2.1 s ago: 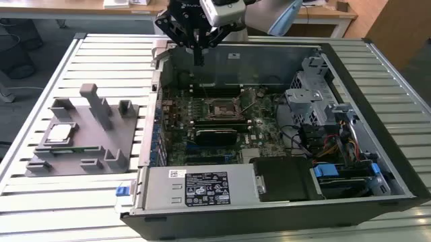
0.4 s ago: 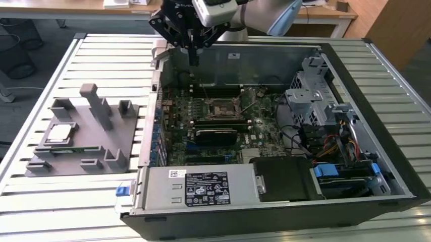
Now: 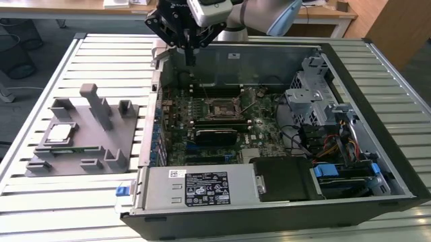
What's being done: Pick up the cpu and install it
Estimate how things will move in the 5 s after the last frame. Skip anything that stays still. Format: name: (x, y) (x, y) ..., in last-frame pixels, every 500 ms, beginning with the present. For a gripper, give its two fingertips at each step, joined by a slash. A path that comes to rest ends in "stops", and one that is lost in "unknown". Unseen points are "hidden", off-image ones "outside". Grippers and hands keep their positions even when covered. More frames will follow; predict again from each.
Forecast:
gripper: (191, 68)/(191, 68) (184, 68)/(184, 68) (178, 68)/(177, 68) (171, 68)/(170, 68) (164, 68)/(163, 68) (157, 68)/(157, 68) (150, 68)/(149, 68) (142, 68)/(141, 68) (134, 69)/(134, 69) (126, 69)/(126, 69) (119, 69)/(119, 69)

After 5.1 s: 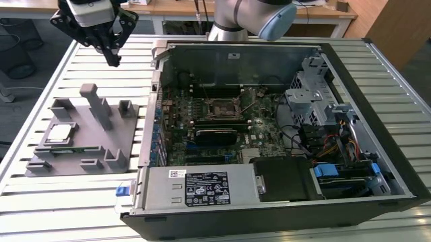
gripper: (117, 69)/(117, 69) (110, 69)/(109, 69) (102, 69)/(102, 69) (95, 69)/(94, 69) (87, 70)/(87, 70) (80, 70)/(79, 70) (72, 70)/(72, 70) (64, 71)/(64, 71) (61, 72)/(61, 72) (56, 72)/(55, 72) (49, 73)/(49, 73)

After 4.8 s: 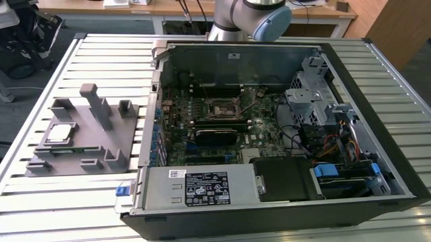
gripper: (52, 72)/(51, 72) (46, 73)/(46, 73) (42, 73)/(42, 73) (38, 73)/(38, 73) (33, 73)/(33, 73) (29, 73)/(28, 73) (24, 74)/(24, 74) (21, 74)/(21, 74) stops

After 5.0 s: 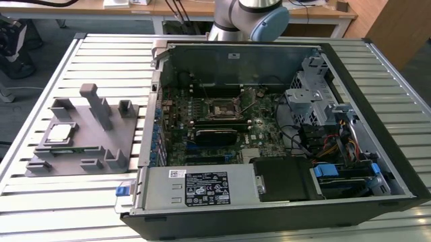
gripper: (23, 76)/(21, 76) (28, 79)/(16, 79) (34, 80)/(10, 81) (38, 83)/(9, 85) (40, 87)/(12, 89) (42, 91)/(14, 92) (43, 93)/(17, 95) (45, 95)/(18, 97) (48, 97)/(18, 99) (50, 100)/(21, 102) (53, 103)/(24, 105)

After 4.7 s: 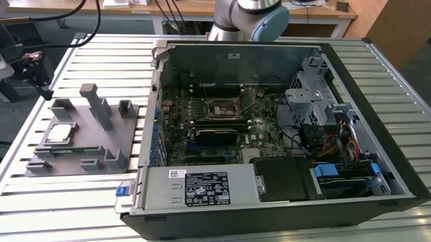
gripper: (51, 102)/(22, 103) (53, 105)/(25, 106) (57, 107)/(25, 109) (58, 110)/(27, 111) (60, 112)/(29, 114) (61, 115)/(31, 117) (63, 117)/(33, 119) (64, 119)/(35, 121) (65, 122)/(36, 124) (65, 123)/(36, 125) (66, 125)/(38, 127)

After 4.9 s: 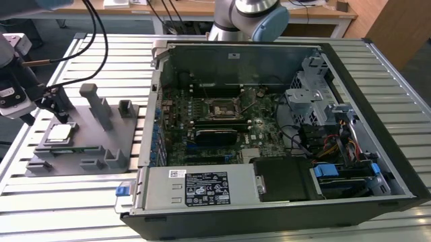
gripper: (66, 124)/(37, 126) (68, 126)/(39, 128) (69, 128)/(41, 129) (70, 129)/(42, 130) (71, 131)/(44, 132) (72, 132)/(45, 133) (73, 133)/(46, 134) (73, 134)/(47, 135) (73, 135)/(50, 135) stops

